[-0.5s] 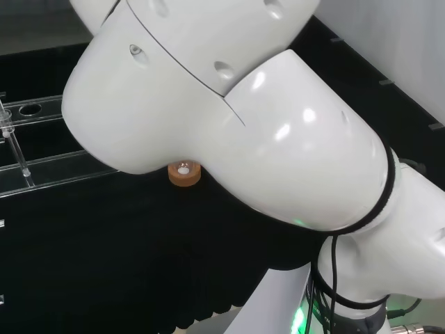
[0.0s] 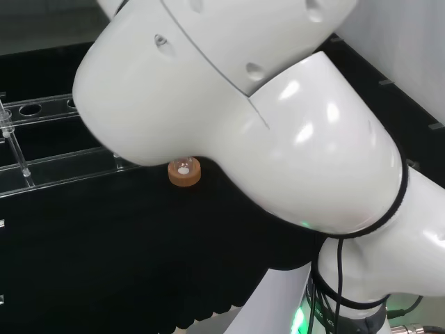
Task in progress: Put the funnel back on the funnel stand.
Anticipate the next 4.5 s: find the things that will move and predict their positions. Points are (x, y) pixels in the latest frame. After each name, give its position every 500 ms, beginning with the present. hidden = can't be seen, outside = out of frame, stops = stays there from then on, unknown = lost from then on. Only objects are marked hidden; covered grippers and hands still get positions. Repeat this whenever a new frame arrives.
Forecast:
robot's hand: (165, 81) (152, 55) (127, 55) (120, 59) (113, 64) (112, 73) (114, 86) (111, 81) (118, 67) (143, 46)

